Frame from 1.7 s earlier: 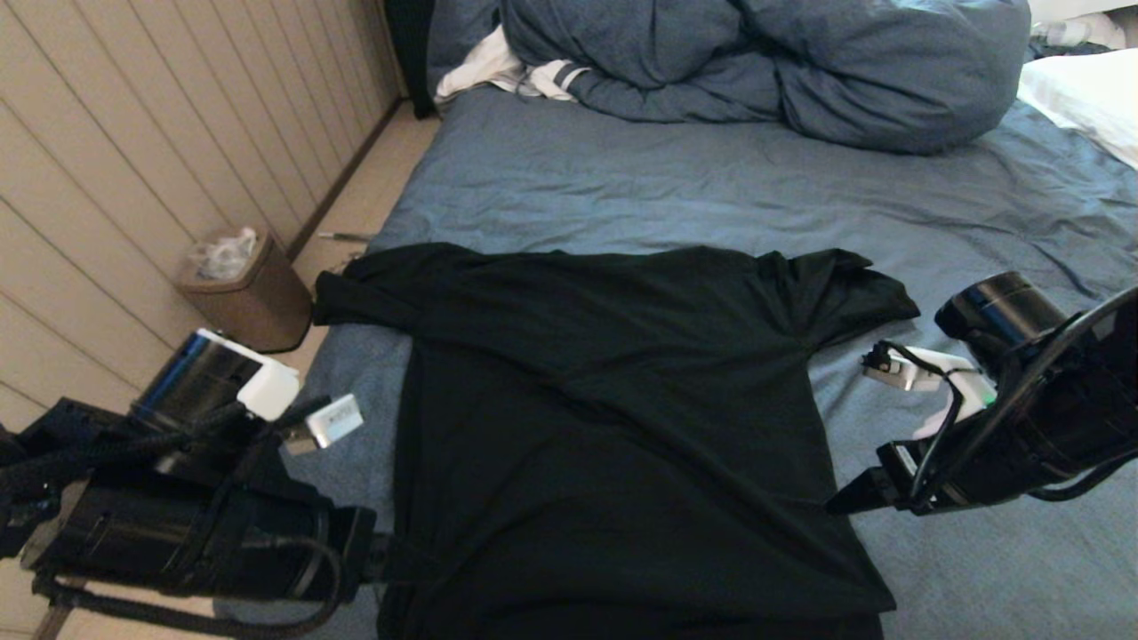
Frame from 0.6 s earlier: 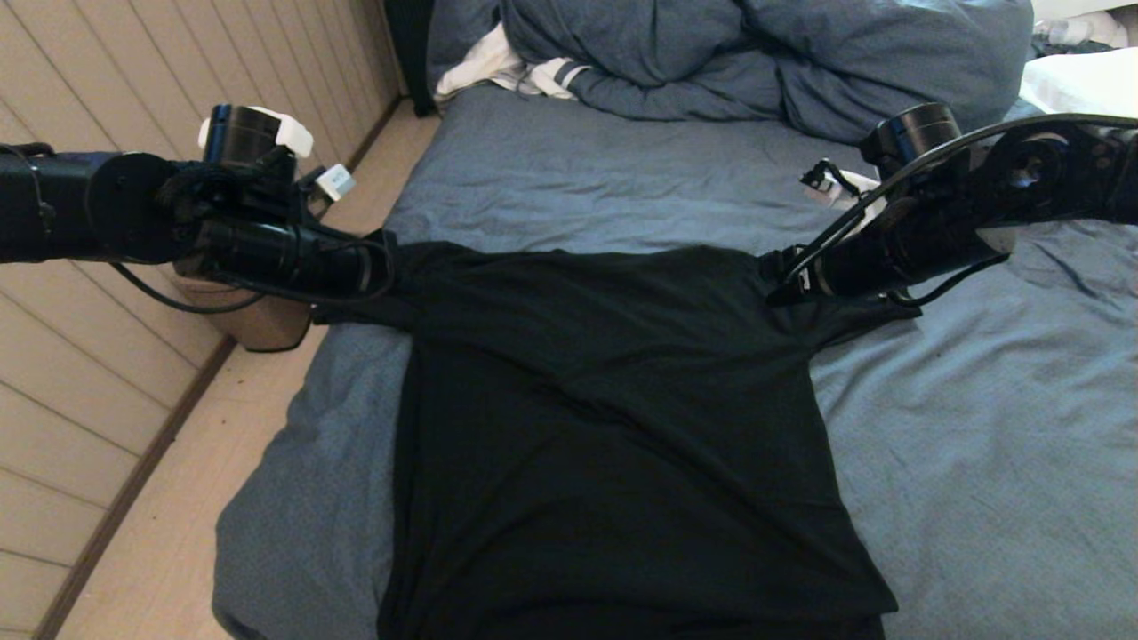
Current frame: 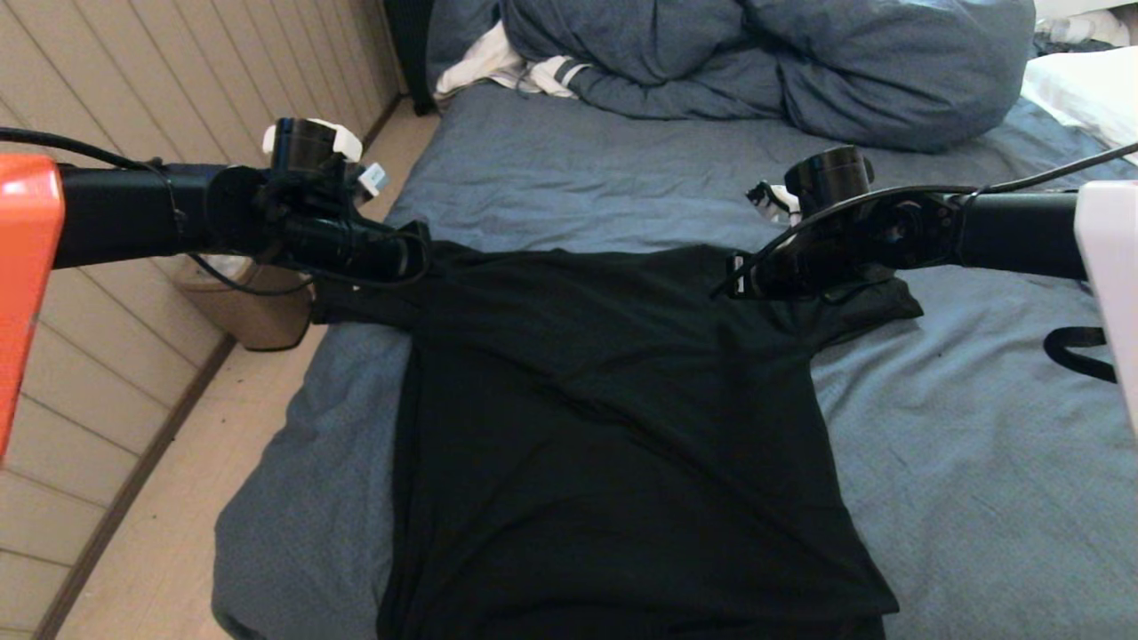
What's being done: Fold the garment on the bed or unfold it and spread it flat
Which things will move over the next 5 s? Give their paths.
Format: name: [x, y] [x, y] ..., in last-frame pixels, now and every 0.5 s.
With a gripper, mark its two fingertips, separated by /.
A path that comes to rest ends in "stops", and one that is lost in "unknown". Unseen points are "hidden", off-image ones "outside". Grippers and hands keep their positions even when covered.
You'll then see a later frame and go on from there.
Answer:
robot's left gripper: [442, 277]/[443, 277] [451, 270]/[452, 270] [478, 315]/[479, 315] [469, 354]/[470, 354] [464, 363]/[465, 363] [434, 302]/[436, 301] [398, 325]/[399, 325] [371, 454]/[372, 454] [346, 559]/[347, 559] [338, 606]/[366, 601] [349, 625]/[406, 628]
robot's right gripper: [725, 288]/[727, 288] [719, 273]/[721, 274] [695, 297]/[697, 297] [704, 342]/[706, 342] [715, 346]/[717, 346] [725, 287]/[727, 288] [748, 314]/[750, 314] [815, 376]/[817, 376] [867, 380]/[869, 381] [900, 376]/[903, 378] [894, 380]/[896, 381]

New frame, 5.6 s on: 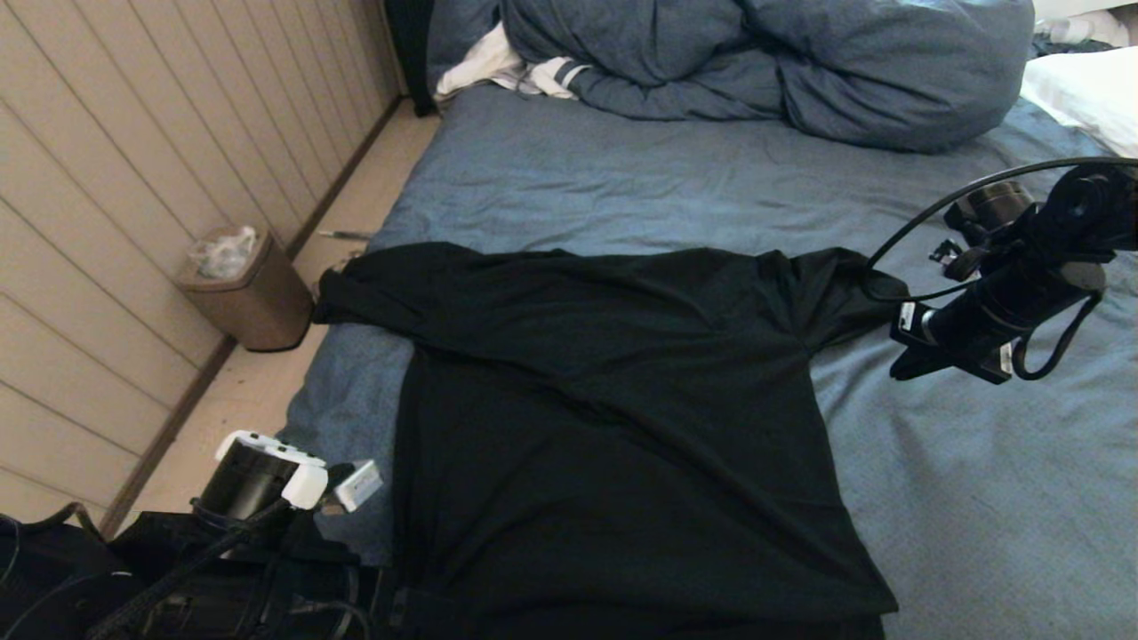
robot's left gripper: [389, 604]/[453, 612] [421, 638]/[422, 638] outside outside outside outside [380, 504]/[452, 503] [399, 336]/[401, 336] [423, 308]/[424, 308] [396, 306]/[397, 305] [347, 292]/[348, 292]
robot's right gripper: [890, 373]/[892, 375] [888, 375]/[891, 376] [886, 372]/[889, 373] [884, 370]/[886, 372] [880, 374]/[883, 375] [878, 373]/[880, 374] [865, 332]/[867, 334] [821, 267]/[823, 268] [779, 252]/[781, 252] [774, 257]/[776, 258] [772, 259]/[774, 260]

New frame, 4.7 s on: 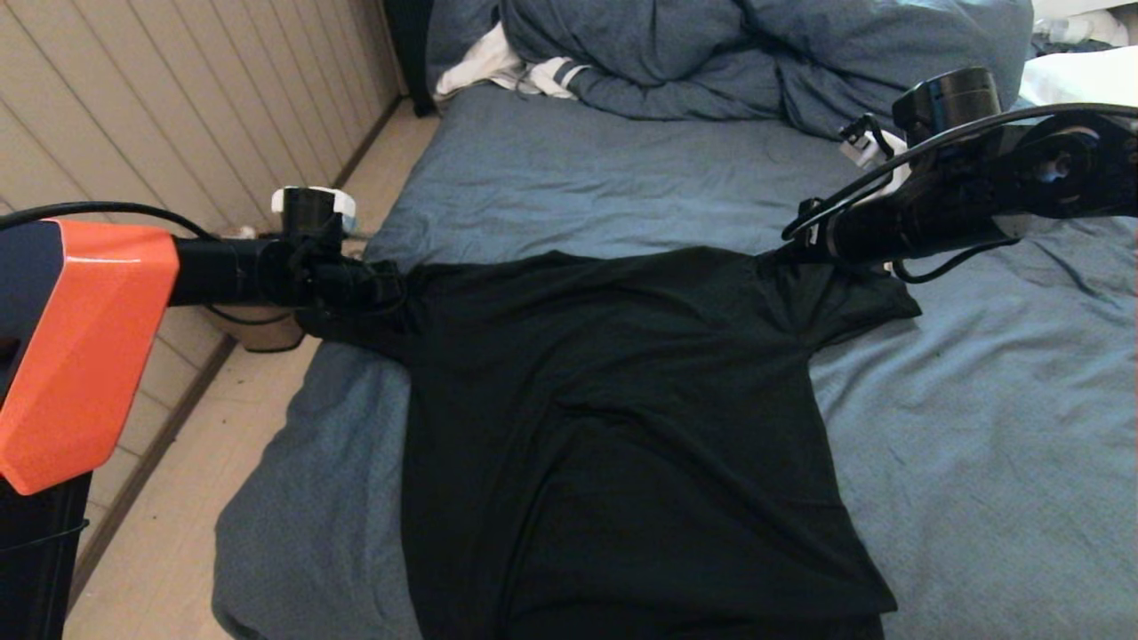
robot's left gripper: [377, 298]/[378, 298] [332, 290]/[332, 290] [288, 277]/[289, 276] [294, 282]/[295, 282] [301, 286]/[302, 285] [302, 283]/[303, 282] [293, 274]/[295, 273] [271, 257]/[272, 257] [200, 290]/[202, 290] [88, 389]/[90, 388] outside
robot's right gripper: [773, 257]/[775, 258] [773, 260]/[775, 261] [775, 269]/[777, 269] [796, 314]/[798, 315] [857, 318]/[859, 319] [885, 315]/[887, 316] [903, 281]/[905, 282] [925, 258]/[927, 260] [956, 284]/[958, 286] [1013, 348]/[1016, 348] [1079, 459]/[1082, 459]

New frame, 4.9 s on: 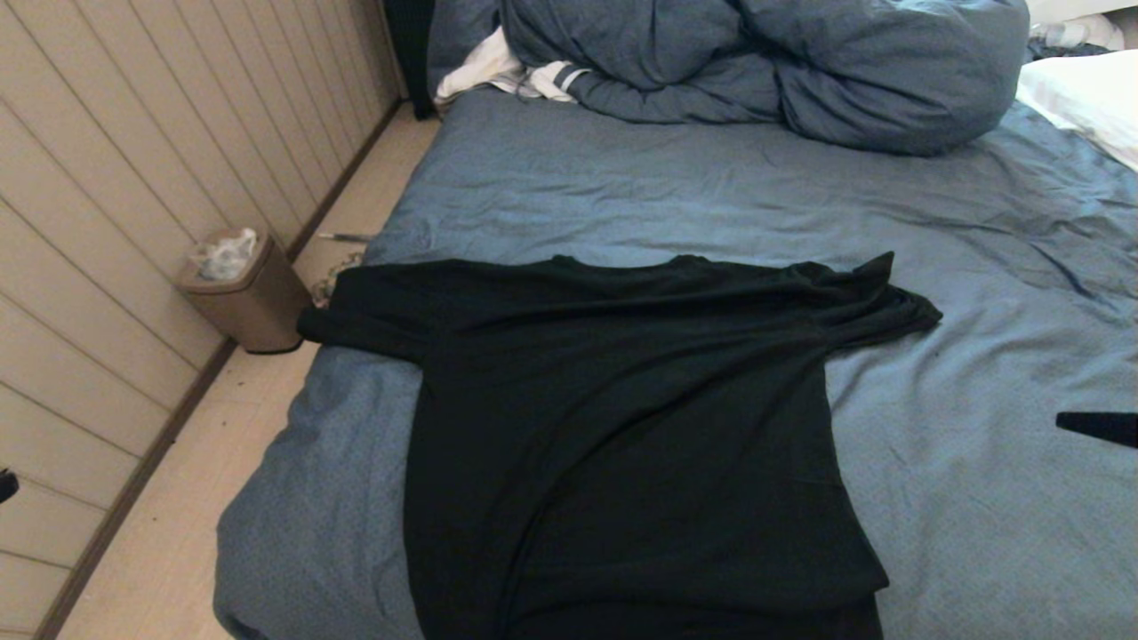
robot's right gripper: [1062, 418]/[1065, 419] [1104, 597]/[1107, 597] outside outside outside outside outside stops

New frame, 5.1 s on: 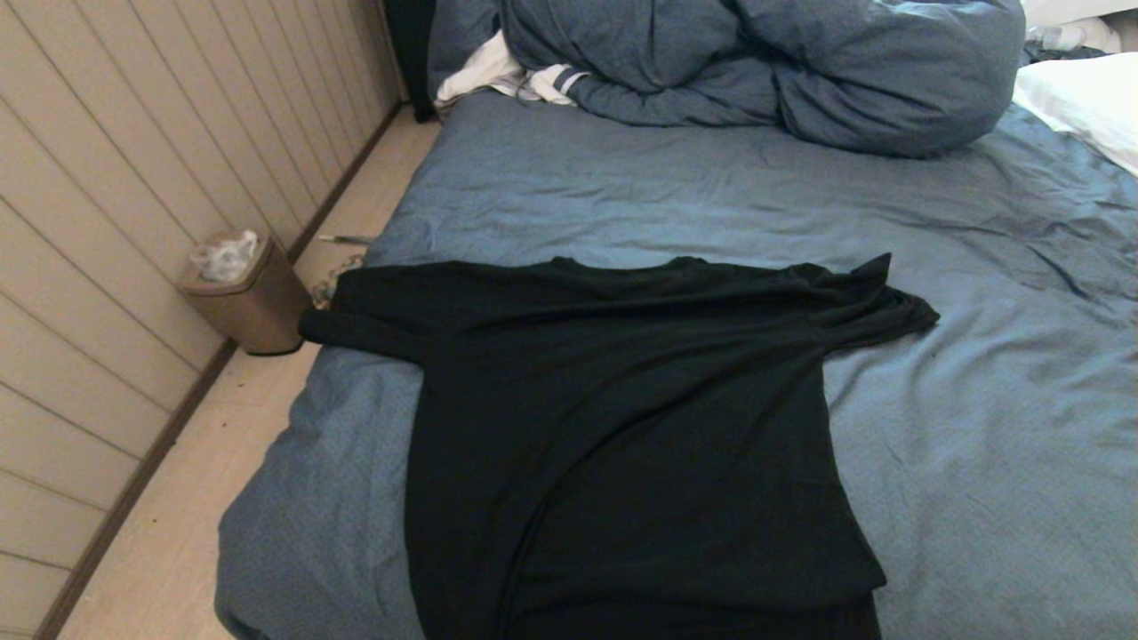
robot's left gripper: outside outside outside outside [205, 465]/[207, 465] [355, 531]/[356, 531] [401, 543]/[402, 543] [398, 550]/[399, 550] [400, 553]/[401, 553] stops
robot's right gripper: outside outside outside outside [963, 473]/[965, 473] [882, 584]/[884, 584] [841, 613]/[869, 607] [820, 595]/[868, 581] [809, 589]/[864, 571] [800, 592]/[826, 581] [818, 580]/[820, 579]

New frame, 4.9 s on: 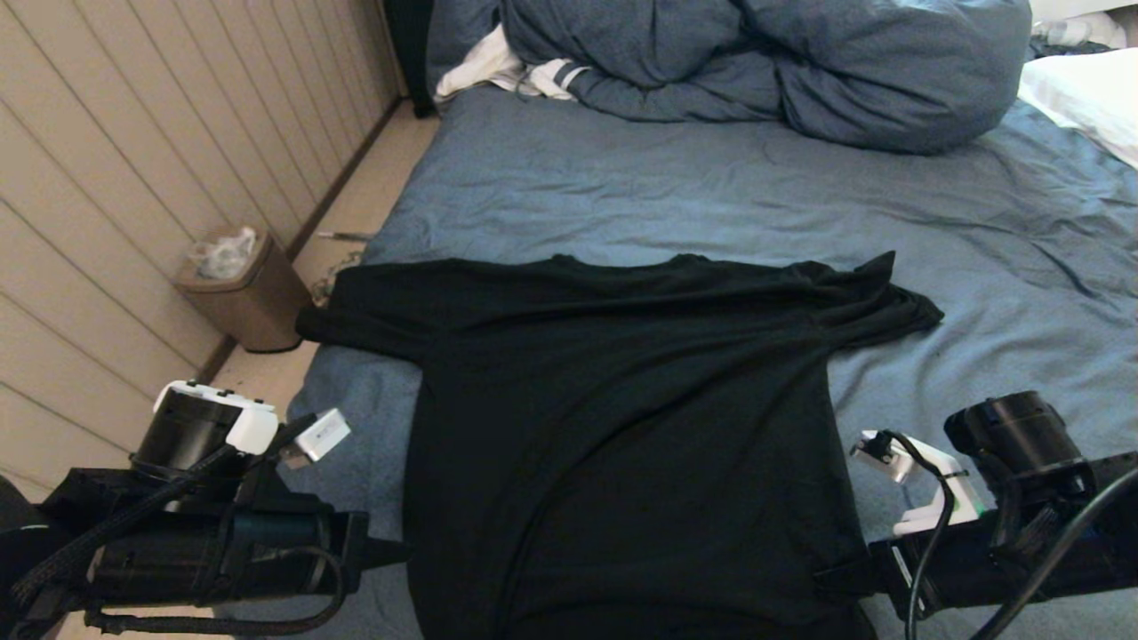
black T-shirt: [628, 439] [629, 439] [629, 439] [630, 439] [631, 439] [632, 439] [634, 439] [639, 439] [640, 440] [639, 450] [637, 460]
robot's left gripper: [406, 555]/[407, 555] [404, 559]/[405, 559] [400, 562]/[406, 562] [371, 584]/[418, 582] [365, 591]/[429, 584] [398, 588]/[465, 581] [432, 573]/[501, 565] [471, 562]/[499, 559] [474, 566]/[475, 565] [435, 586]/[436, 586] [406, 616]/[407, 616]
robot's right gripper: [816, 583]/[818, 582] [823, 568]/[825, 567] [817, 551]/[819, 549] [812, 533]/[815, 532] [821, 505]/[824, 505] [823, 496]/[826, 496] [818, 491]/[821, 491] [820, 496]/[823, 496] [823, 503]/[826, 503] [861, 549]/[863, 548] [913, 622]/[916, 621]

